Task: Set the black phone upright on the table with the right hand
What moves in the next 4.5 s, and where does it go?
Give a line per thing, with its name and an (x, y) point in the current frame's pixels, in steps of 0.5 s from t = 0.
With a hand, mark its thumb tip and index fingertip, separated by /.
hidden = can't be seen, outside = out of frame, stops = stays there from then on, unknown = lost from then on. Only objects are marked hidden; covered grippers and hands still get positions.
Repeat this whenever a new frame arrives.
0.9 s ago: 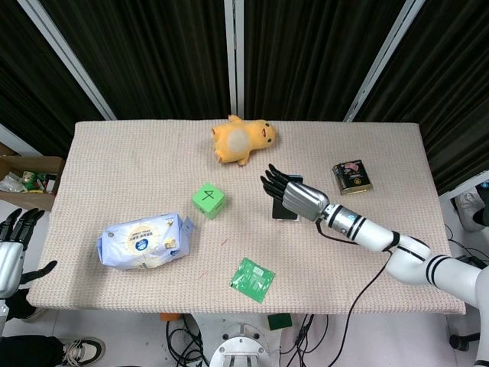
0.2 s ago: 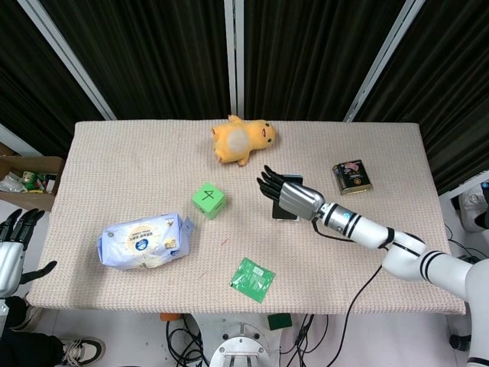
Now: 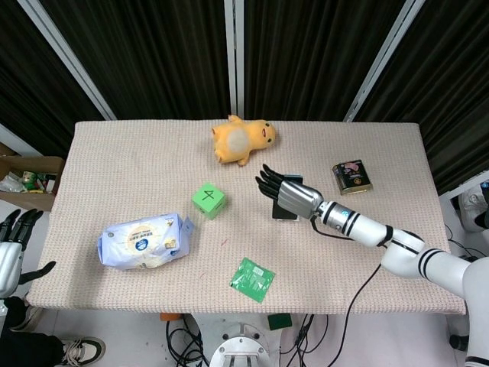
right robot hand: (291, 201)/(259, 187) (293, 200)/(258, 188) (296, 200)/(268, 193) (296, 200)/(268, 193) (299, 199)/(272, 193) (306, 200)/(278, 193) (306, 201)/(279, 194) (304, 202)/(274, 193) (317, 215)/(289, 194) (392, 248)/(384, 203)

